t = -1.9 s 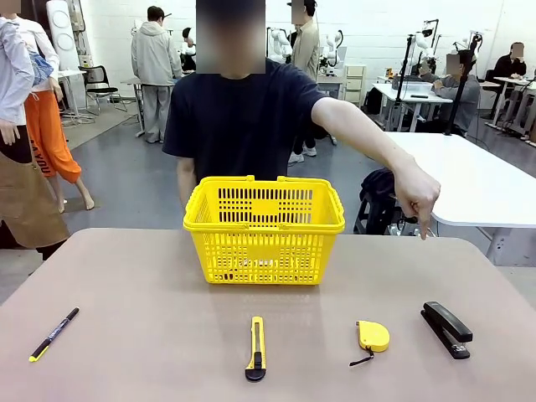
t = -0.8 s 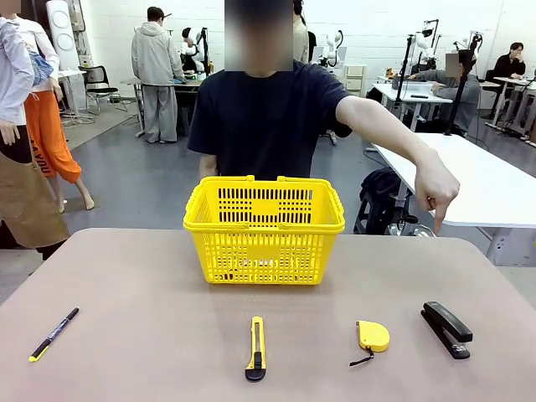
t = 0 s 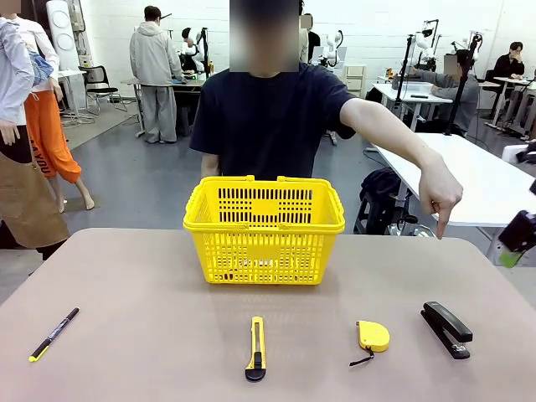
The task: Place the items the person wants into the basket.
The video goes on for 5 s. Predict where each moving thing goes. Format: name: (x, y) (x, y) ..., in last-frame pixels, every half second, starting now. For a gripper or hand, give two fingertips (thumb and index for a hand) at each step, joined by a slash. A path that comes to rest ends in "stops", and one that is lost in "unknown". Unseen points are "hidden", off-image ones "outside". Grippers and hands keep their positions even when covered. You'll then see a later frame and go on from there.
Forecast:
black stapler: (446, 330) (446, 330) (446, 330) (446, 330) (446, 330) (446, 330) (446, 330) (446, 329) (456, 312) (481, 272) (496, 251)
person's pointing hand: (428, 214)/(439, 239) (428, 215)/(437, 240) (423, 214)/(430, 240) (411, 198)/(417, 206) outside outside outside outside outside outside outside
robot's right gripper: outside/(510, 260) (511, 263)/(469, 271) (487, 285)/(451, 296) (468, 289)/(437, 303) (460, 303)/(431, 317) (457, 309)/(428, 322) (449, 325)/(441, 327) (446, 324)/(443, 325) (452, 318)/(441, 321) (491, 263)/(475, 264) (502, 245)/(484, 246)

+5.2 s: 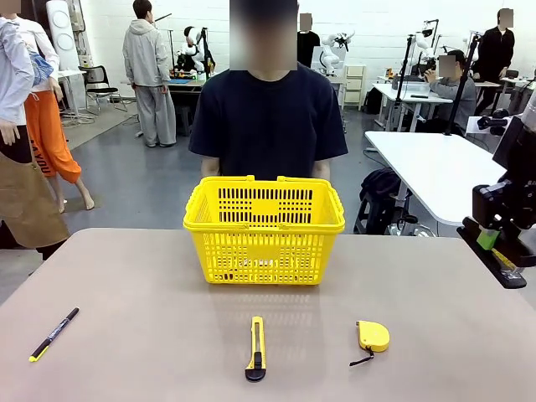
black stapler: (497, 251) (486, 240) (417, 222) (349, 203) (293, 191) (290, 205) (289, 214) (288, 230) (286, 252) (285, 265) (285, 265)
robot's right gripper: (502, 244)/(484, 245) (492, 235)/(475, 236) (367, 168)/(355, 173) (320, 158)/(311, 164) (297, 183)/(289, 190) (292, 200)/(287, 206) (292, 207)/(287, 214) (293, 209)/(285, 219) (296, 200)/(282, 218) (297, 199)/(282, 218) (303, 185)/(287, 204)

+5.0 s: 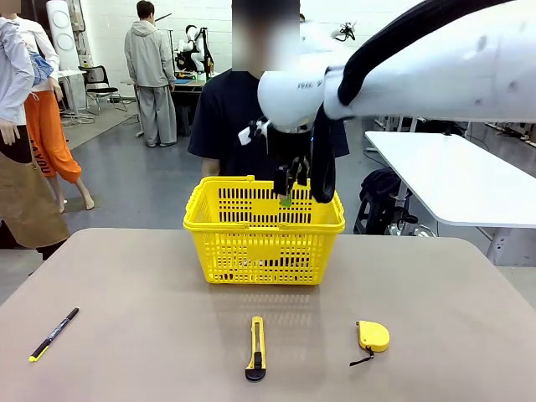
person's pointing hand: outside outside outside outside outside outside outside outside (280, 169)/(276, 175) (284, 148)/(288, 153) (307, 142)/(321, 143)
robot's right gripper: (303, 185)/(287, 204) (401, 179)/(373, 197) (509, 250)/(475, 266) (512, 246)/(477, 260) (512, 246)/(477, 260) (512, 246)/(477, 260) (512, 246)/(477, 260) (527, 220)/(494, 234) outside outside outside

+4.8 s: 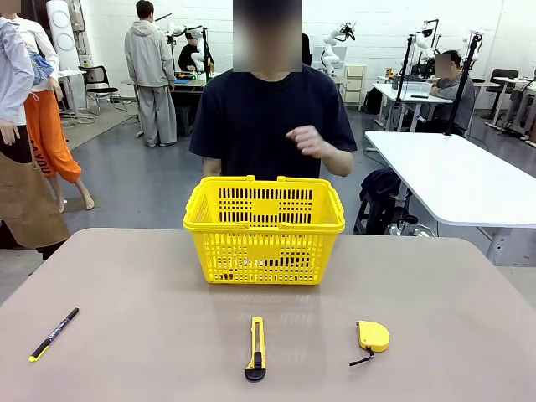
person's pointing hand: (287, 136)/(296, 139) (335, 150)/(360, 149) (351, 174)/(372, 181) (358, 200)/(371, 217) (365, 227)/(370, 253) (365, 225)/(368, 253) (364, 216)/(368, 244) (365, 212)/(370, 241) stops
robot's right gripper: outside outside outside outside outside outside outside outside/(519, 180) (481, 249)/(434, 246) (475, 250)/(430, 246) (472, 254)/(427, 251)

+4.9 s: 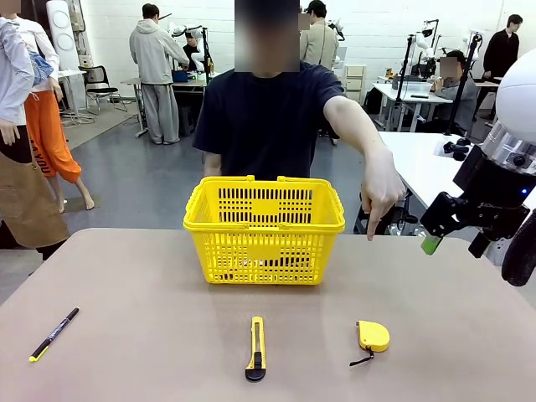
yellow tape measure: (374, 337) (374, 337) (374, 337) (374, 337) (374, 337) (374, 337) (374, 337) (374, 337) (374, 337) (374, 337) (381, 317)
person's pointing hand: (366, 212)/(369, 240) (366, 212)/(370, 241) (364, 213)/(368, 241) (370, 192)/(376, 209) (378, 170)/(387, 178) outside outside outside outside outside outside
robot's right gripper: (472, 254)/(427, 251) (465, 261)/(420, 258) (420, 301)/(374, 297) (401, 315)/(359, 311) (400, 325)/(359, 326) (398, 326)/(359, 331) (398, 326)/(359, 331) (397, 328)/(357, 333) (395, 334)/(356, 339) (386, 341)/(362, 344) (384, 340)/(362, 343)

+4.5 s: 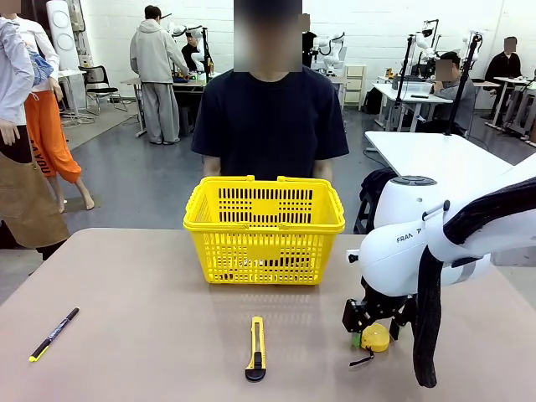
yellow tape measure: (374, 337) (381, 317) (387, 298) (394, 279) (399, 218) (400, 206) (401, 206) (385, 201) (333, 184) (289, 176) (279, 190)
robot's right gripper: (386, 341)/(362, 344) (384, 340)/(362, 343) (388, 338)/(360, 342) (406, 285)/(373, 288) (415, 216)/(375, 216) (417, 214)/(377, 213) (417, 213)/(376, 212) (415, 213)/(375, 212) (345, 180)/(310, 181) (290, 180)/(261, 182) (287, 193)/(261, 198)

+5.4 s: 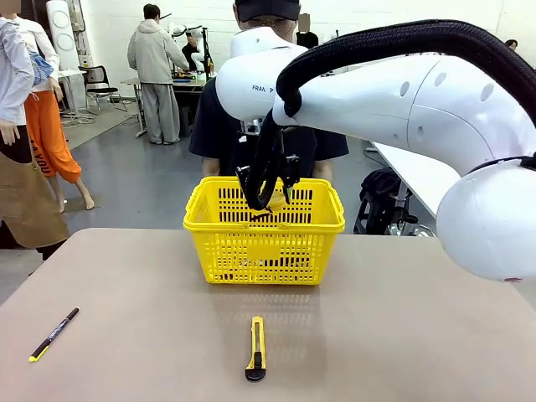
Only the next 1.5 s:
yellow tape measure: (272, 201) (277, 214) (282, 227) (286, 240)
robot's right gripper: (287, 201)/(261, 207) (288, 204)/(263, 211) (289, 208)/(266, 215) (296, 208)/(265, 217)

